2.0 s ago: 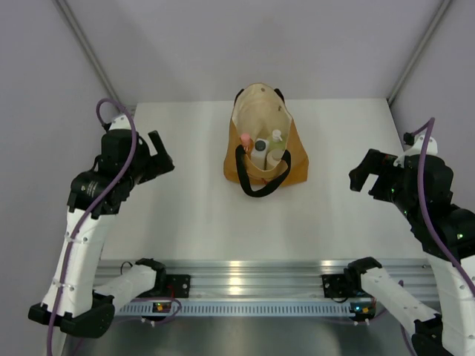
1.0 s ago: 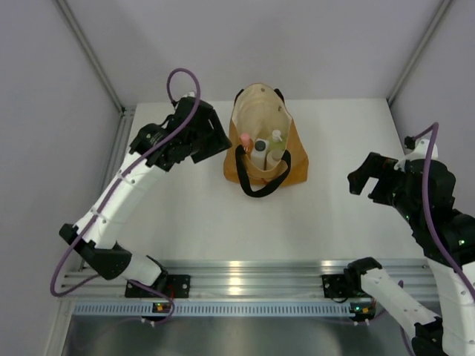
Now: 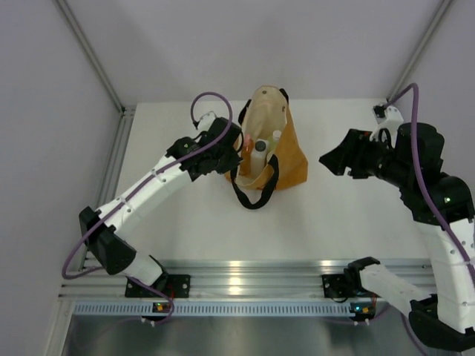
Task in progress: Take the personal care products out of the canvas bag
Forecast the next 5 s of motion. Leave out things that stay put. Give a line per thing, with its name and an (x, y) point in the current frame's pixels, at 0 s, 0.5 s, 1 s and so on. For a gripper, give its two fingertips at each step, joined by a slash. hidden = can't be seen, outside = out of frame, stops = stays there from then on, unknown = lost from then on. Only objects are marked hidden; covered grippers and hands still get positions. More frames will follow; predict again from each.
orange bottle with pink cap: (246, 154) (245, 154) (245, 154) (245, 154) (244, 155) (244, 155) (244, 155) (244, 155) (247, 147) (250, 138) (285, 125)
robot's left gripper: (237, 163)/(237, 163) (232, 160)/(232, 160) (224, 159)/(224, 159) (225, 159)/(225, 159) (225, 158)/(225, 158) (224, 159)/(224, 159) stops
robot's right gripper: (321, 158)/(339, 158) (262, 128)/(274, 127) (251, 127)/(264, 127) (243, 137)/(256, 136) (239, 142)/(251, 140) (240, 140)/(248, 139) (240, 140)/(248, 138) (241, 138)/(248, 136) (241, 128)/(248, 126) (246, 111)/(254, 108) (283, 87)/(294, 85)

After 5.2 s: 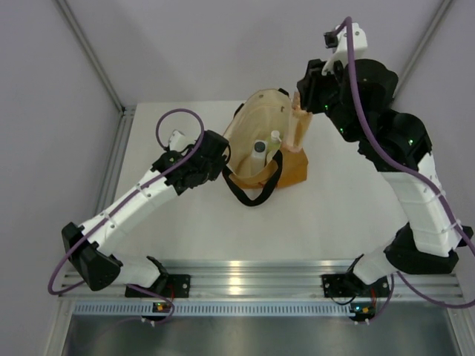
orange bottle with pink cap: (299, 121) (338, 138) (335, 169) (326, 191) stops
robot's left gripper: (221, 162)/(221, 162) (221, 162)/(221, 162) (222, 163)/(222, 163) (222, 163)/(222, 163) (222, 163)/(222, 163) (225, 162)/(225, 162) (227, 161)/(227, 161) (230, 163)/(230, 163) (232, 167)/(232, 167) stops
robot's right gripper: (301, 82)/(312, 80) (352, 104)/(363, 104) (342, 142)/(351, 142) (332, 170)/(340, 170) (326, 167)/(345, 168) (304, 117)/(321, 117) (249, 134)/(261, 133) (249, 150)/(269, 148) (251, 157)/(268, 152) (250, 155)/(267, 152) (251, 149)/(267, 150)

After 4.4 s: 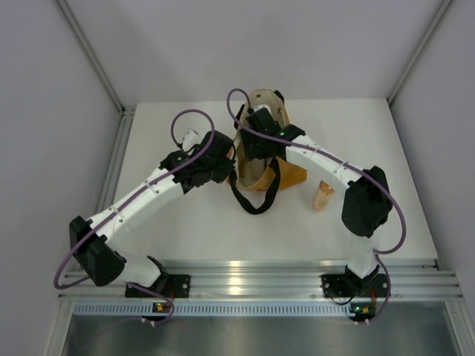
white bottle with dark cap: (257, 163) (257, 161) (258, 160) (259, 155) (263, 150) (282, 135) (314, 119) (357, 152) (352, 183) (350, 188) (350, 188)
robot's right gripper: (250, 156)/(268, 152) (251, 150)/(268, 151) (255, 150)/(266, 151) (254, 144)/(266, 145) (254, 134)/(267, 133) (258, 121)/(272, 119) (314, 97)/(329, 99) (359, 135)/(373, 138) (353, 169)/(365, 173) (349, 177)/(362, 180) (348, 174)/(363, 177)

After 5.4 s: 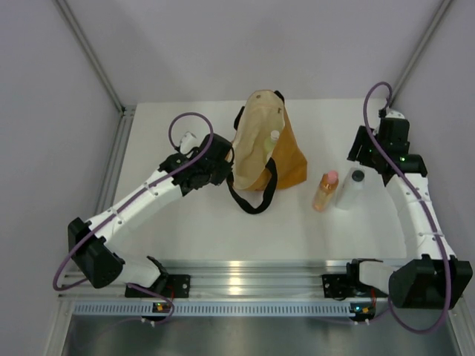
pale green pump bottle: (272, 148) (272, 148) hidden hidden (274, 149) (274, 148) (274, 148) (275, 148) (272, 149) (267, 149) (261, 150)
robot's right gripper: (351, 153)/(368, 158) (282, 129)/(295, 128) (256, 144)/(267, 144) (273, 156)/(288, 155) (274, 140)/(289, 137) (276, 141)/(289, 135) (272, 138)/(284, 134) (272, 137)/(279, 134) (270, 137)/(277, 134) (263, 140)/(270, 137) (258, 136)/(265, 133)

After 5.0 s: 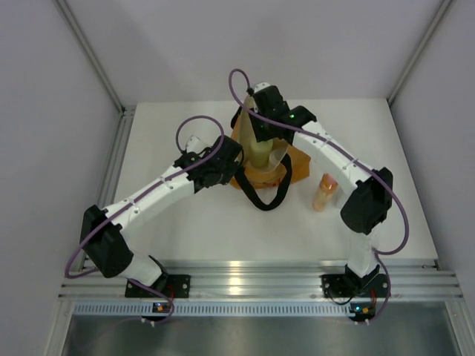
pale green pump bottle: (260, 150) (262, 138) (273, 143) (289, 149) (305, 169) (312, 190) (307, 210) (302, 218) stops
robot's left gripper: (233, 169)/(233, 169) (232, 169)/(232, 169) (231, 171)/(231, 171) (230, 170)/(230, 170) (230, 168)/(230, 168) (231, 165)/(231, 165) stops
robot's right gripper: (258, 135)/(265, 132) (259, 122)/(267, 118) (270, 116)/(278, 112) (290, 116)/(299, 113) (313, 155)/(322, 151) (316, 177)/(324, 174) (310, 196)/(317, 193) (302, 203)/(310, 200) (289, 193)/(310, 184) (261, 138)/(283, 131) (261, 139)/(272, 138)

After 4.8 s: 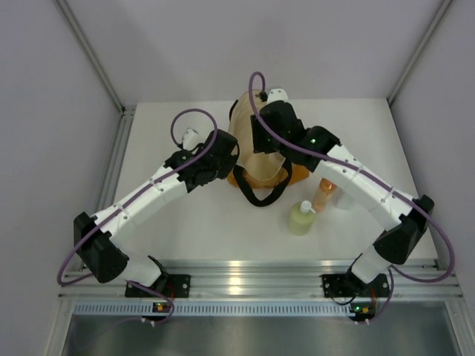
tan canvas bag: (266, 145) (266, 145) (269, 150) stops
robot's left gripper: (233, 162)/(233, 162) (231, 160)/(231, 160) (237, 169)/(237, 169) (239, 176)/(239, 176) (242, 179)/(242, 179) stops
robot's right gripper: (255, 141)/(269, 138) (278, 148)/(290, 147) (279, 155)/(301, 151) (276, 153)/(298, 148) (282, 145)/(303, 140) (279, 159)/(300, 154) (279, 157)/(299, 153) (278, 158)/(299, 151) (277, 160)/(293, 154) (281, 157)/(289, 154) (277, 154)/(286, 151)

